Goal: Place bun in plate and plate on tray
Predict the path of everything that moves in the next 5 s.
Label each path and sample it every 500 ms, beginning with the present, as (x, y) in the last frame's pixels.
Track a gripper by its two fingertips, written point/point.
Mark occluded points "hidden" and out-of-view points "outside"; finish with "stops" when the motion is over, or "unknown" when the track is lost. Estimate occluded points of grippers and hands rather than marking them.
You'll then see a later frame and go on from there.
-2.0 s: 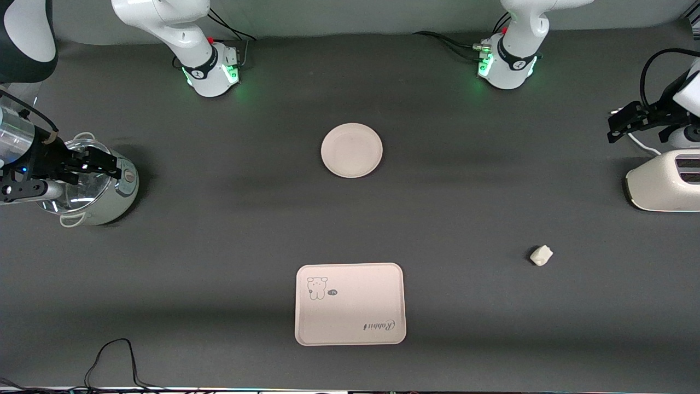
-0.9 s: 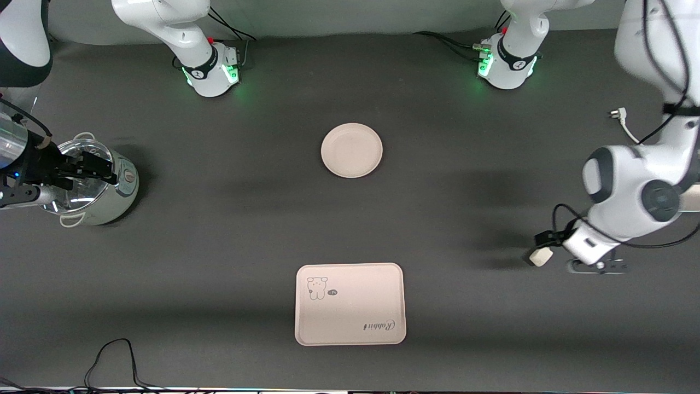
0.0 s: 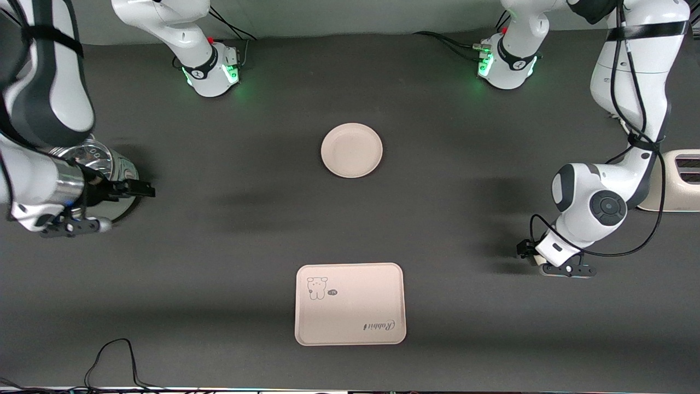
small white bun: (540, 255) (541, 257) hidden hidden hidden hidden hidden (348, 155) stops
robot's left gripper: (523, 257)/(552, 258) (535, 259)/(542, 260) (509, 230)/(518, 228) (418, 150)/(428, 147) (343, 132)/(351, 129) (347, 154)/(356, 151) (337, 156)/(362, 147) (347, 166)/(375, 155) (414, 195)/(446, 179) (498, 208)/(535, 190) (604, 200)/(647, 190)
robot's right gripper: (119, 198)/(153, 194) (166, 214)/(193, 213) (179, 218)/(205, 219) (200, 220)/(224, 226) (214, 226)/(219, 227) (206, 220)/(228, 224) (206, 216)/(232, 220) (213, 199)/(240, 200) (256, 166)/(282, 161) (297, 159)/(323, 155) (308, 166)/(332, 164)

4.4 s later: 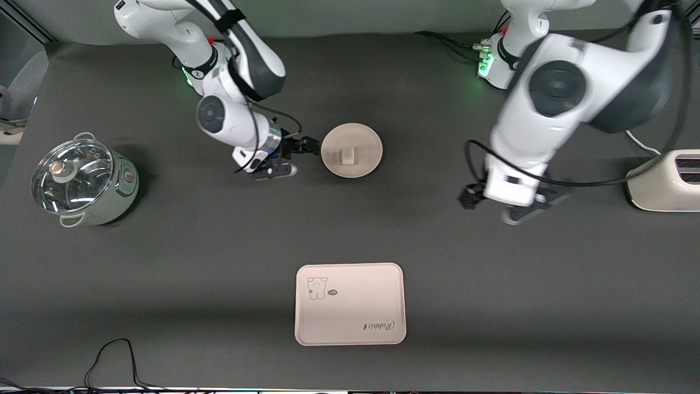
small white bun: (348, 155) (348, 155) (348, 155) (348, 155) (353, 156) (354, 164) (349, 179) (337, 206) (317, 294) (345, 310) (346, 311)
round beige plate: (351, 150) (351, 150) (351, 150) (352, 150) (356, 151) (358, 157) (353, 170) (341, 197) (324, 277) (352, 300) (352, 301)
robot's left gripper: (473, 206)/(508, 187) (578, 208)/(620, 196) (616, 177)/(663, 170) (606, 152)/(653, 148) (600, 153)/(645, 149) (605, 152)/(652, 147) (603, 157)/(650, 153) stops
robot's right gripper: (291, 157)/(318, 153) (308, 165)/(332, 162) (308, 164)/(330, 162) (320, 153)/(338, 150) (330, 154)/(334, 154) (330, 160)/(332, 160) (323, 167)/(325, 167) (304, 199)/(306, 199) (282, 274)/(284, 275) (320, 291)/(322, 291) (321, 291)/(322, 292)

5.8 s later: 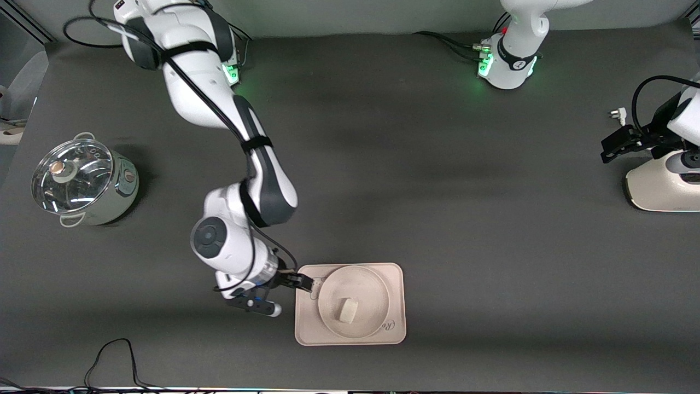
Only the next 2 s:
robot's right gripper: (279, 283)/(308, 289) (197, 236)/(237, 235) (135, 212)/(176, 210) (83, 183)/(122, 181) (84, 164)/(124, 159)

